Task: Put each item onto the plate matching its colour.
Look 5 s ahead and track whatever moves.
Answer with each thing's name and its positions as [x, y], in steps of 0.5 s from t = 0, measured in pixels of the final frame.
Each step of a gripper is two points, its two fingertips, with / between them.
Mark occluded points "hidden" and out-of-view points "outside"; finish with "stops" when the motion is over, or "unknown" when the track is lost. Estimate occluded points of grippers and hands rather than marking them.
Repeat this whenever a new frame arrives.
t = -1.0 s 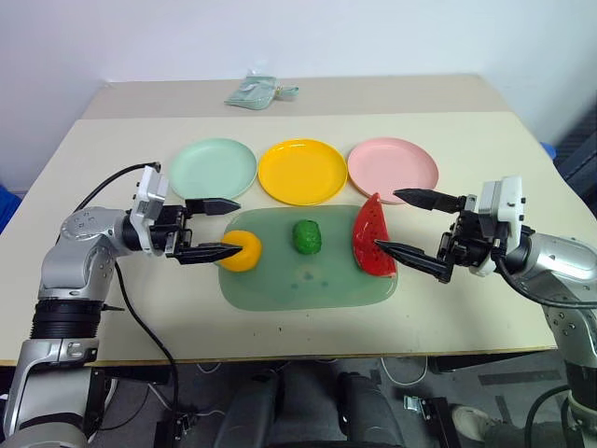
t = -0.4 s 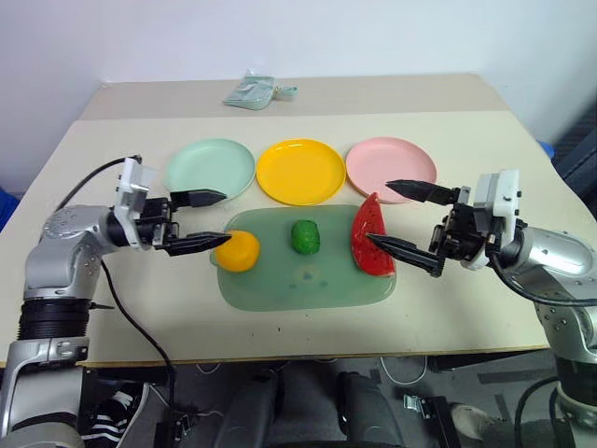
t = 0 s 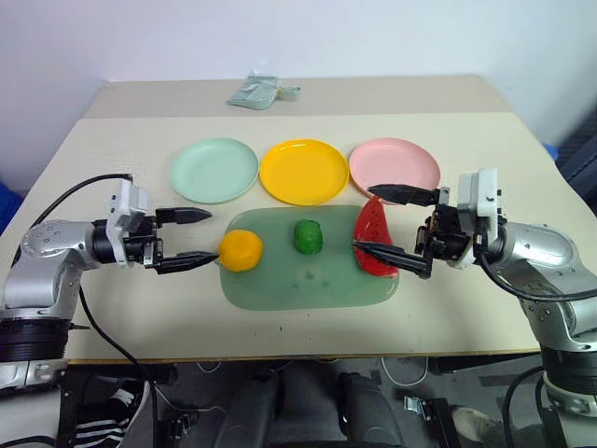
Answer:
yellow lemon: [239, 251] [239, 251] [247, 238] [276, 180] [296, 176] stops
green lime: [307, 237] [307, 237] [309, 237] [309, 237] [304, 236] [302, 236] [303, 237] [303, 237] [274, 207] [221, 167] [205, 174]
left gripper: [213, 215]/[220, 255] [236, 224]/[244, 261] [249, 217]/[258, 250] [269, 165]/[292, 186] [287, 164]/[313, 179] [291, 167]/[311, 195] [300, 199]/[304, 238] [309, 218]/[315, 253] [275, 194]/[292, 218] [209, 158]/[240, 167] [198, 151]/[231, 157]
right gripper: [367, 189]/[352, 243] [358, 203]/[351, 266] [360, 202]/[350, 262] [386, 155]/[357, 190] [392, 146]/[358, 175] [387, 151]/[355, 184] [373, 169]/[348, 210] [365, 184]/[344, 231] [366, 169]/[342, 214] [361, 150]/[333, 192] [356, 157]/[328, 196]

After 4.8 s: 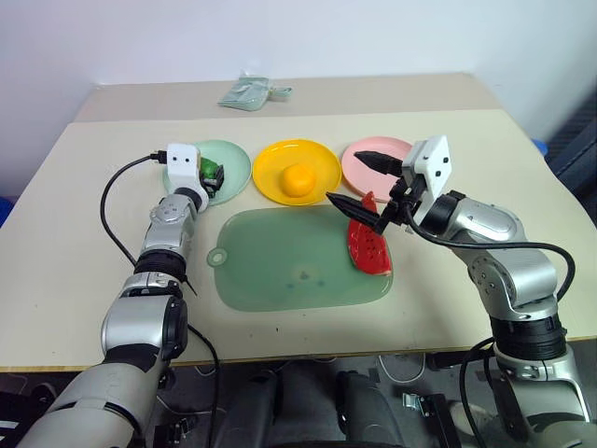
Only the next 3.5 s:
red watermelon slice: [368, 238] [367, 238] [367, 238] [368, 237] [381, 191] [387, 152] [379, 157] [378, 160]
left gripper: [193, 164]/[222, 166] [206, 131]/[243, 144] [249, 176]/[265, 215] [250, 202]/[257, 242] [255, 187]/[267, 225] [267, 174]/[284, 209] [264, 175]/[282, 210] [257, 174]/[274, 209]
right gripper: [354, 154]/[326, 193] [359, 161]/[332, 200] [379, 172]/[351, 205] [385, 213]/[354, 236] [396, 177]/[374, 194] [399, 143]/[383, 156] [397, 141]/[373, 153] [410, 106]/[373, 130]

